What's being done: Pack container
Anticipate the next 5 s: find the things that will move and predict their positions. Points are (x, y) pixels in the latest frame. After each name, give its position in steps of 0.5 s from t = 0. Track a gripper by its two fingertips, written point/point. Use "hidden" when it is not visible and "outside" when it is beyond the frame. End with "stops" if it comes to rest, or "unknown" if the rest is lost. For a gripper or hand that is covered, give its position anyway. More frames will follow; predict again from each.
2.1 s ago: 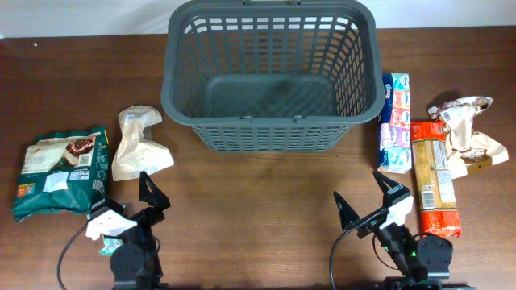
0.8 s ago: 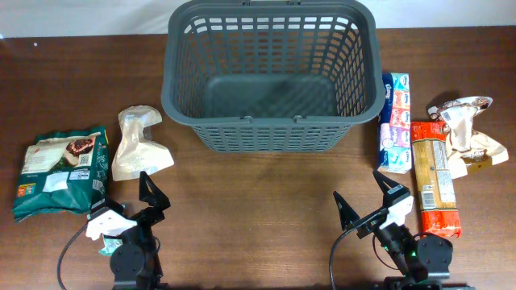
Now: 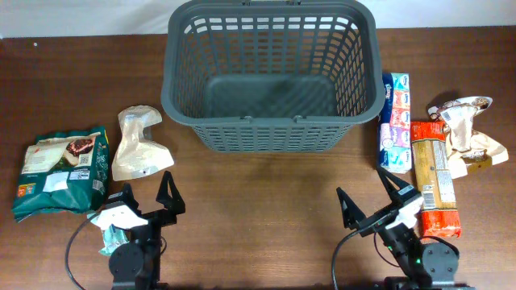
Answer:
robot's left gripper: (131, 182)/(167, 172) (108, 161)/(153, 156) (98, 135)/(150, 131) (106, 134)/(159, 132) (118, 124)/(168, 120) (119, 125)/(168, 122) (120, 127)/(169, 124) (121, 130)/(170, 126) stops
robot's right gripper: (340, 188)/(376, 167) (362, 186)/(407, 159) (389, 172)/(442, 150) (431, 181)/(495, 185) (456, 193)/outside (445, 156)/(498, 174) (432, 156)/(472, 174) (436, 140)/(478, 155) (434, 129)/(477, 136) (403, 131)/(441, 128) (388, 132)/(424, 126)

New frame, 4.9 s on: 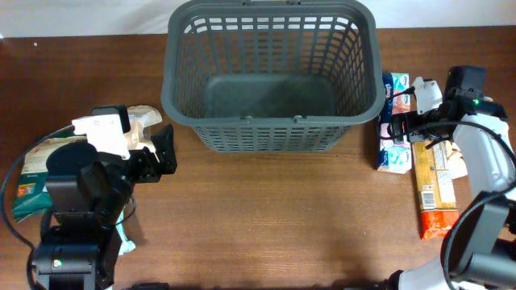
Kleenex tissue multipack: (394, 122) (394, 122) (394, 122) (394, 122) (394, 122) (393, 121) (395, 124) (431, 47) (403, 27) (299, 53) (277, 49)
robot's right gripper: (389, 130)/(425, 124) (386, 132)/(422, 128) (382, 133)/(417, 131) (375, 125)/(408, 123) (374, 127)/(404, 127) (382, 132)/(389, 132) (384, 133)/(390, 133) (435, 41)/(443, 41) (399, 2)/outside (280, 70)/(284, 63) (285, 73)/(287, 66)

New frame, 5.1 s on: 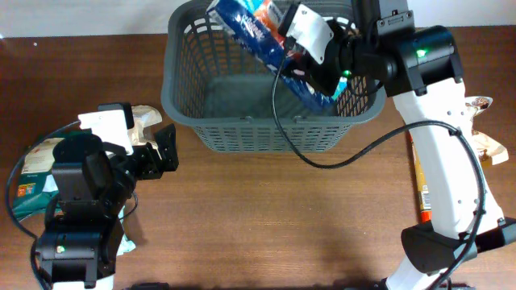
Kleenex tissue multipack: (277, 47) (284, 39) (279, 75) (277, 97) stops
robot's right gripper: (285, 66)/(288, 58) (291, 58)/(294, 52) (283, 80)/(302, 50) (281, 66)/(304, 35) (413, 7)/outside (449, 74)/(496, 83) (420, 137)/(460, 142) (407, 165)/(444, 161) (430, 160)/(467, 162) (417, 156)/(454, 156) (414, 158)/(450, 159)

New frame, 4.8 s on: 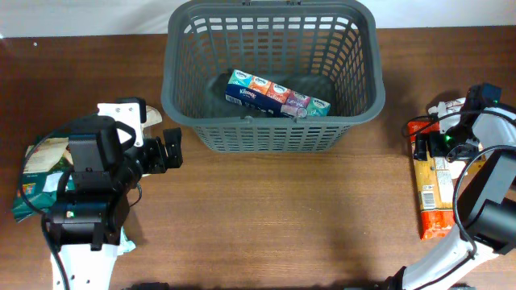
orange spaghetti packet: (435, 180) (435, 179) (439, 174) (438, 115) (425, 39) (375, 19) (317, 56) (300, 96) (266, 135) stops
robot's left gripper: (134, 134)/(179, 131) (137, 135)/(181, 131) (137, 134)/(181, 131) (137, 134)/(181, 131) (136, 132)/(180, 129) (136, 132)/(180, 129) (136, 132)/(180, 129) (136, 132)/(180, 129) (133, 131)/(178, 129) (107, 137)/(157, 131) (102, 141)/(152, 133)
robot's right gripper: (416, 156)/(452, 156) (417, 158)/(445, 158) (433, 153)/(437, 153) (443, 114)/(447, 115) outside outside (296, 36)/(299, 33) (280, 84)/(306, 52) (279, 78)/(309, 45) (398, 22)/(461, 11) outside

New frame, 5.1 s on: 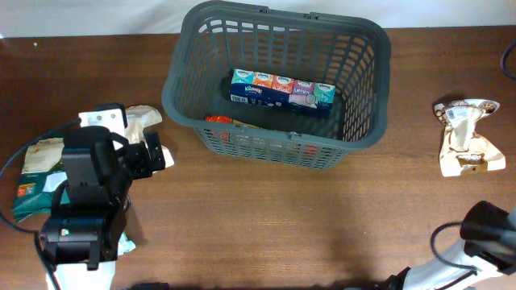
crumpled cream and brown printed bag: (468, 138) (468, 138) (468, 138) (463, 136) (464, 127) hidden hidden (282, 83) (275, 110) stops
robot's left gripper: (102, 141)/(152, 133) (108, 142)/(156, 135) (110, 142)/(158, 136) (110, 142)/(158, 136) (110, 142)/(158, 136) (109, 139)/(157, 132) (109, 139)/(157, 132) (109, 139)/(157, 132) (108, 139)/(156, 132) (72, 149)/(121, 134) (11, 189)/(51, 158)
robot's right gripper: outside (474, 123)/outside (455, 121)/(494, 121) (446, 133)/(467, 133) (459, 127)/(459, 127) outside outside (266, 70)/(292, 51) (285, 58)/(320, 36) (476, 35)/outside (482, 33)/outside

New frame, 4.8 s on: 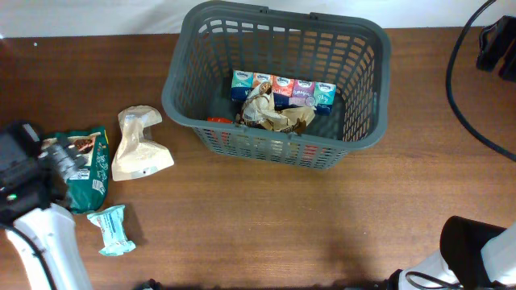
dark green bag: (62, 173) (62, 173) (62, 173) (62, 173) (62, 173) (60, 173) (55, 173) (50, 174) (46, 177) (47, 177) (57, 172)
plain beige pouch: (141, 145) (141, 145) (141, 145) (141, 145) (141, 145) (141, 145) (139, 146) (134, 147) stops
robot's left gripper: (22, 179)/(66, 150) (35, 192)/(74, 167) (47, 188)/(88, 172) (50, 175)/(93, 167) (76, 156)/(117, 156) (78, 165)/(118, 165) (74, 165)/(114, 164) (62, 172)/(102, 168) (63, 173)/(100, 169) (78, 175)/(78, 175) (84, 171)/(84, 171)

